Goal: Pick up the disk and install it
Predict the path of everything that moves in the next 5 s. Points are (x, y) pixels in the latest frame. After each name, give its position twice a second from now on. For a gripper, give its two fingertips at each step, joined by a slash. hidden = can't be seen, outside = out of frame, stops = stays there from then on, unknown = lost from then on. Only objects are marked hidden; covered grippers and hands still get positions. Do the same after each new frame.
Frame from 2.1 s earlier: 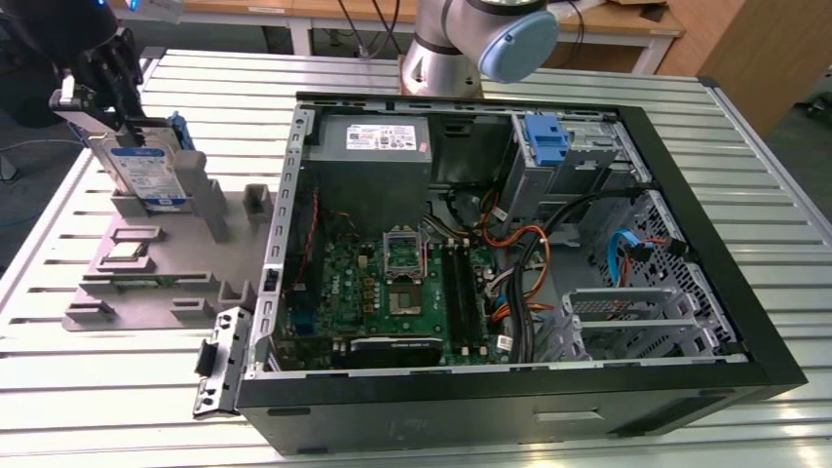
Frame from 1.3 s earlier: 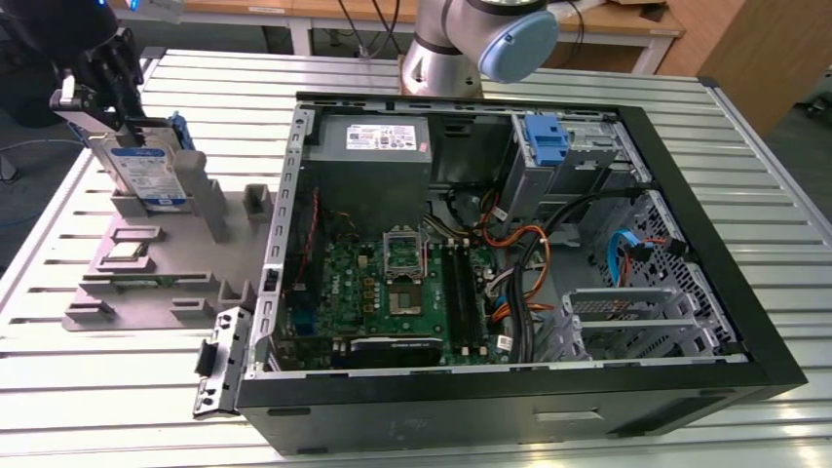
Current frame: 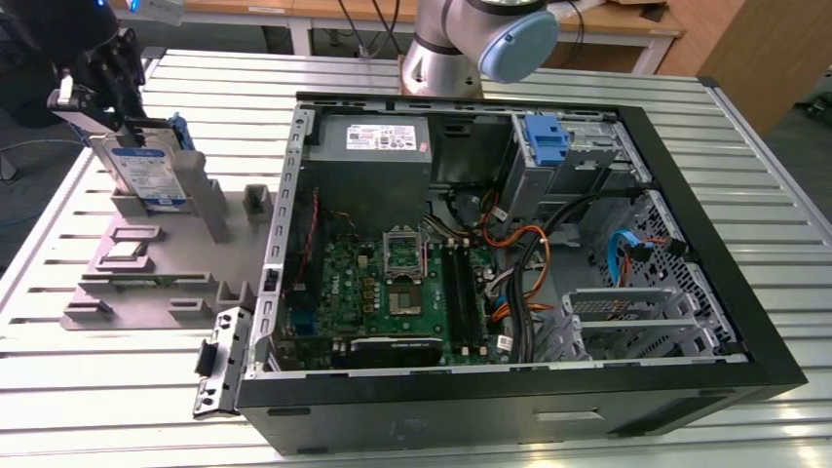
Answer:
hard disk in blue caddy: (144, 166) (143, 165) (143, 163) (142, 161) (141, 160) (141, 158) (138, 153) (135, 147) (131, 139) stops
gripper: (129, 144)/(138, 134) (128, 143)/(137, 132) (127, 141)/(136, 131) (126, 139)/(135, 129) (125, 138)/(134, 127) (124, 136)/(133, 125) (121, 130)/(130, 121) (116, 123)/(125, 114) (111, 115)/(120, 106) stops

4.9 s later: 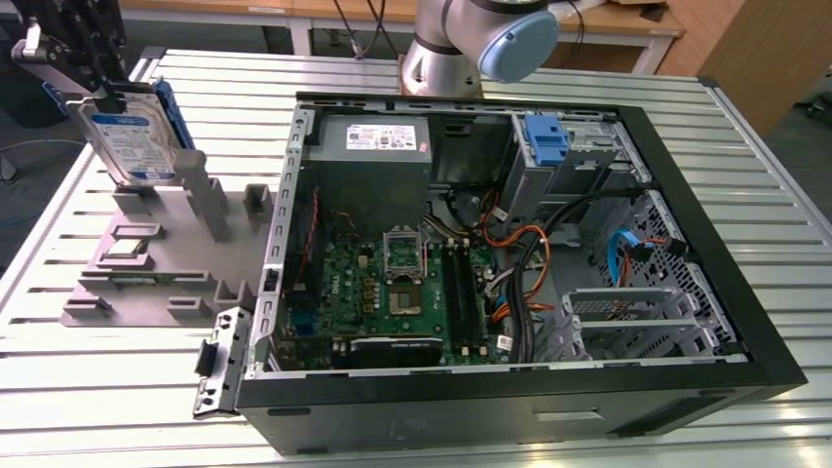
hard disk in blue caddy: (129, 135) (129, 135) (128, 133) (124, 124) (118, 110) (110, 93) (102, 77) (93, 62) (86, 49) (83, 43) (83, 42)
gripper: (109, 110)/(118, 101) (109, 110)/(118, 101) (108, 107)/(117, 98) (102, 96)/(111, 88) (94, 79)/(103, 72) (81, 58)/(91, 50) (70, 37)/(80, 30) (58, 17)/(68, 10) outside outside outside

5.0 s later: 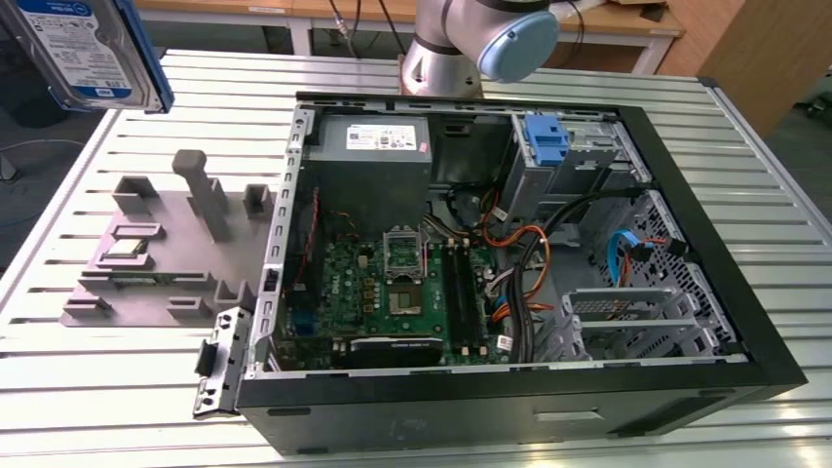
hard disk in blue caddy: (83, 42) (86, 41) (91, 40) (106, 41) (126, 43) (145, 44) (156, 43) (162, 42) (169, 41) (176, 39) (187, 39)

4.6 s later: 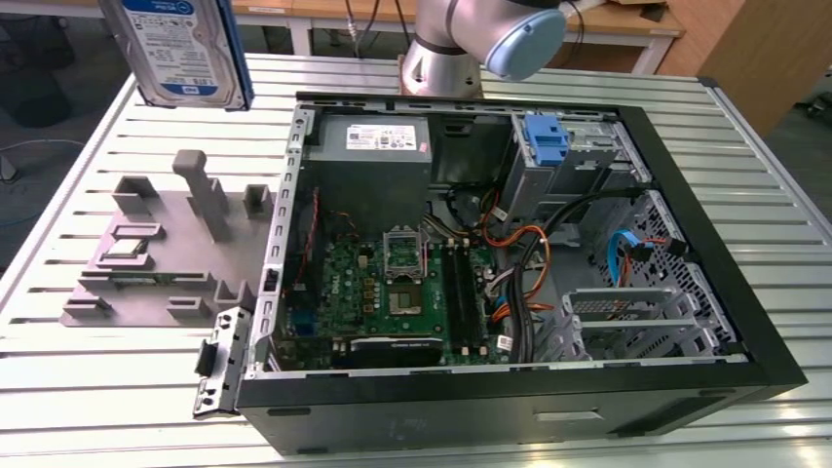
hard disk in blue caddy: (177, 39) (190, 40) (203, 40) (221, 41) (240, 42) (259, 43) (280, 43) (303, 44) (324, 45) (346, 46) (367, 47)

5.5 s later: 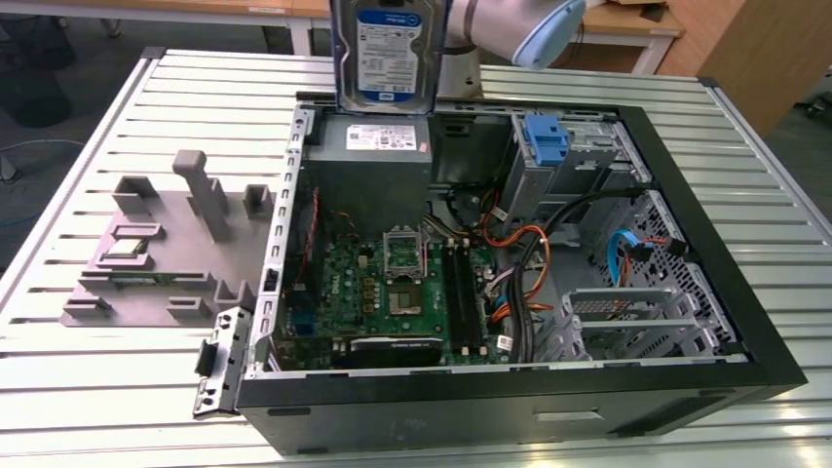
hard disk in blue caddy: (389, 48) (411, 50) (430, 51) (446, 51) (458, 52) (462, 55) (466, 57) (468, 60) (470, 64) (472, 67) (474, 72)
gripper: (391, 5)/(391, 0) (415, 7)/(414, 0) (439, 9)/(436, 1) (456, 10)/(453, 2) (470, 11)/(466, 3) (475, 13)/(471, 5) (479, 15)/(475, 7) (482, 19)/(478, 11) (484, 22)/(480, 14) (486, 25)/(482, 16) (488, 31)/(484, 22)

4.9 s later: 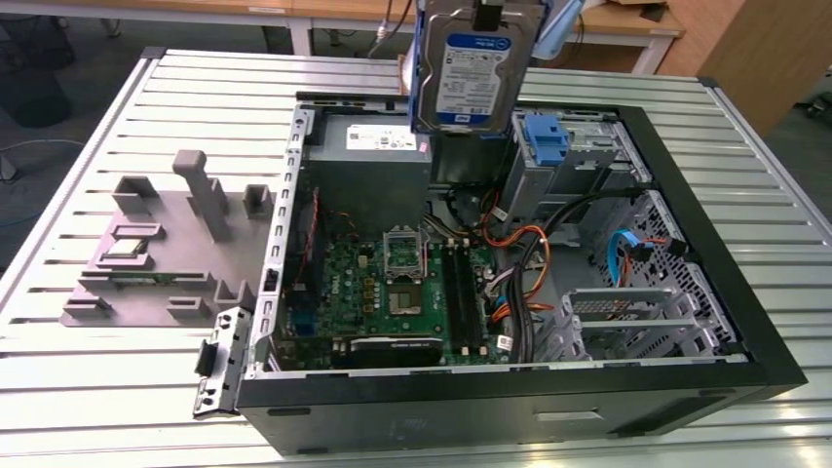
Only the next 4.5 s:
hard disk in blue caddy: (473, 72) (475, 76) (476, 81) (478, 87) (480, 92) (482, 99) (483, 103) (485, 108) (486, 113) (487, 116)
gripper: (487, 30)/(484, 21) (489, 35)/(485, 25) (491, 40)/(486, 30) (492, 46)/(488, 35) (494, 52)/(489, 42) (497, 58)/(491, 47) (497, 64)/(492, 52) (499, 69)/(494, 57) (501, 74)/(495, 62) (502, 77)/(496, 66)

